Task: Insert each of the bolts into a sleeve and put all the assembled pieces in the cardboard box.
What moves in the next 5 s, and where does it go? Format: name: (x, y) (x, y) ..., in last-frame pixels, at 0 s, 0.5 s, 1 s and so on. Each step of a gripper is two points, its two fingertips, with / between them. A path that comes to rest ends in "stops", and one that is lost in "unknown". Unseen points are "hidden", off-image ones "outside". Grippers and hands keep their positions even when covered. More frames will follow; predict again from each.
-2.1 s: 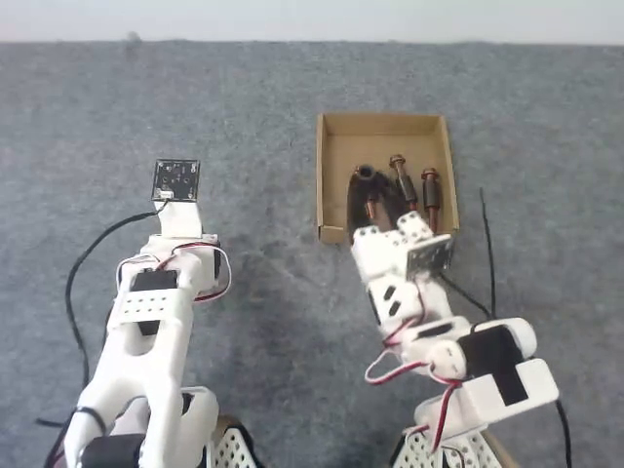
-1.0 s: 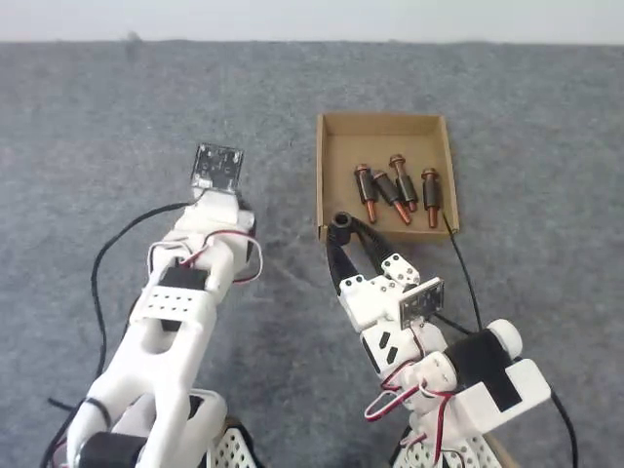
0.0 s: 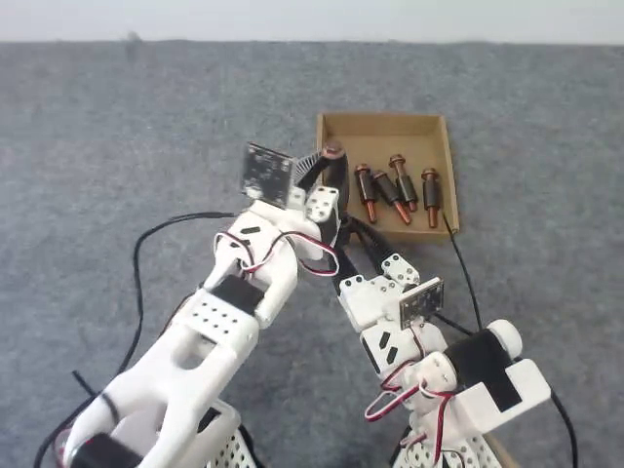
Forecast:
black sleeve: (341, 226) (341, 226) hidden (341, 227) (341, 227) (342, 227) (349, 230) (350, 229) (354, 228) (359, 226) (371, 227)
copper bolt: (332, 162) (325, 158) (335, 176) (331, 190) (337, 214) (338, 219) (349, 227) (351, 227) (355, 226) (360, 224) (372, 225)
left gripper: (326, 156)/(340, 159) (318, 151)/(333, 153) (328, 168)/(344, 171) (324, 183)/(339, 186) (331, 207)/(346, 210) (327, 203)/(352, 213) (331, 221)/(383, 251) (322, 223)/(379, 253) (259, 231)/(317, 241) (197, 239)/(255, 230) (175, 252)/(201, 246)
right gripper: (331, 227)/(353, 221) (331, 227)/(353, 221) (331, 227)/(353, 222) (331, 227)/(353, 222) (331, 227)/(353, 222) (332, 227)/(355, 222) (340, 225)/(364, 219) (341, 224)/(365, 218) (346, 223)/(369, 218) (350, 222)/(373, 217) (363, 222)/(386, 218)

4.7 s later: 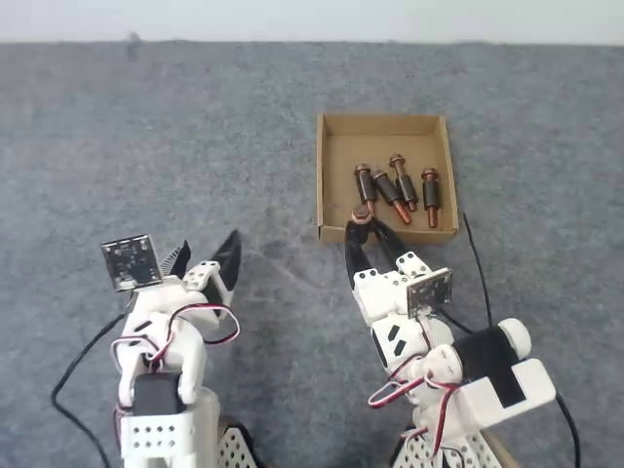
black sleeve: (358, 230) (380, 224) (383, 209) (394, 179) (400, 164) hidden (415, 186) stops
copper bolt: (359, 228) (380, 223) (383, 209) (394, 181) (405, 165) (415, 168) (416, 187) (416, 193) stops
left gripper: (186, 241)/(237, 230) (168, 259)/(177, 256) (164, 270)/(174, 268) (164, 270)/(174, 268) (164, 270)/(174, 268) (164, 270)/(174, 268) (164, 270)/(174, 268) (164, 270)/(174, 268) (164, 270)/(174, 268) (165, 273)/(174, 271) (169, 289)/(178, 288)
right gripper: (349, 225)/(372, 220) (371, 219)/(395, 216) (374, 205)/(398, 201) (385, 176)/(408, 173) (396, 162)/(419, 160) (405, 169)/(428, 166) (404, 181)/(428, 179) (414, 201)/(436, 199) (423, 228)/(442, 226) (420, 267)/(433, 266) (425, 294)/(436, 294)

